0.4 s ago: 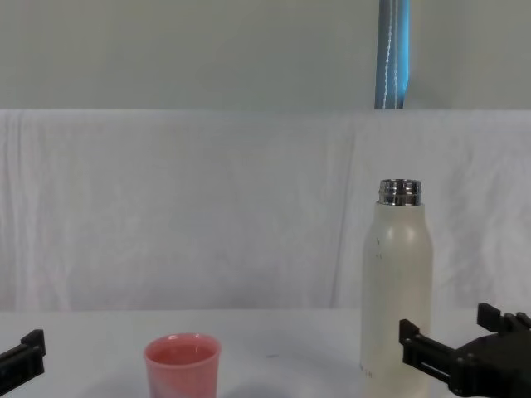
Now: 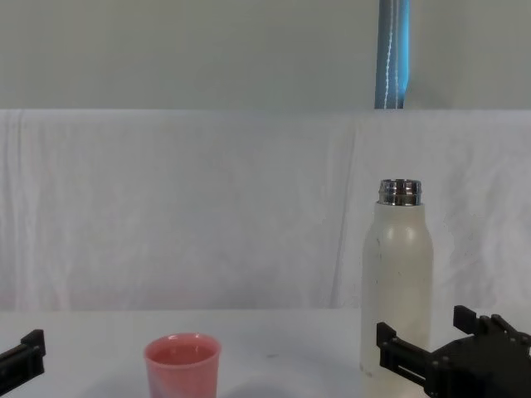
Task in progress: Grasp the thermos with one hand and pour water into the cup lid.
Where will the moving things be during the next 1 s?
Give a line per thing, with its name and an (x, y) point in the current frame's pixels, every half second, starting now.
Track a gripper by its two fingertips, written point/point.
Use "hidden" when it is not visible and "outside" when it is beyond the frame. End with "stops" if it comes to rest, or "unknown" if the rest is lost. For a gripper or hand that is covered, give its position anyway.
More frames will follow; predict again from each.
robot's right gripper: (381, 322)/(455, 309) (380, 336)/(453, 322) (384, 331)/(458, 319)

